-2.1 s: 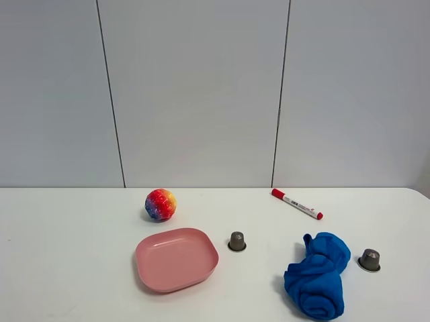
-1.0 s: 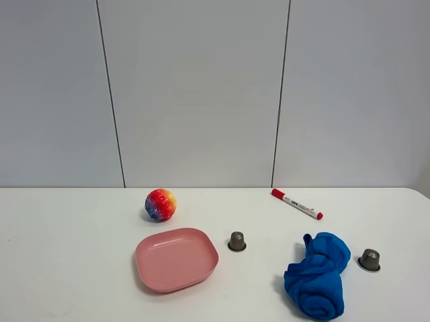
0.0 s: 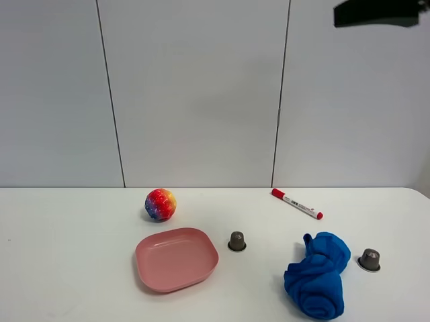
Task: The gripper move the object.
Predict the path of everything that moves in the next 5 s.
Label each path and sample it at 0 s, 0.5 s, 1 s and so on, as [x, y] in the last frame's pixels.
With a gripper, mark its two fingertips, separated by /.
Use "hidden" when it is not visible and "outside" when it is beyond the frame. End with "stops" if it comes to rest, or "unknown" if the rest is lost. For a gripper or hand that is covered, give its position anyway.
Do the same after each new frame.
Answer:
multicolored ball: [161, 205] [161, 205] [161, 205] [161, 205] [161, 205] [160, 205] [159, 205] [177, 176] [227, 81] hidden hidden
black robot gripper: [335, 20]/[383, 0] [238, 84]/[288, 68] [140, 147]/[192, 137] [137, 183]/[185, 170] [134, 202]/[179, 189] [137, 210]/[176, 198] [143, 212]/[172, 200] [162, 185]/[191, 172] [211, 94]/[244, 75] outside outside

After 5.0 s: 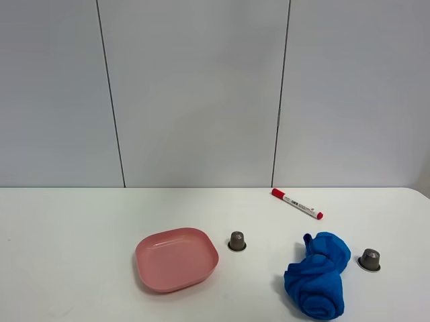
multicolored ball: hidden [368, 94] [345, 143] [344, 174] [334, 178] [330, 187] [330, 193] stops
black robot gripper: outside [343, 105]/[390, 91] [322, 148]/[362, 146] [324, 174]/[360, 177] [316, 178]/[348, 181] [314, 188]/[344, 190] [313, 193]/[344, 196] [315, 183]/[354, 186] [324, 128]/[373, 125] [331, 46]/[391, 40] outside

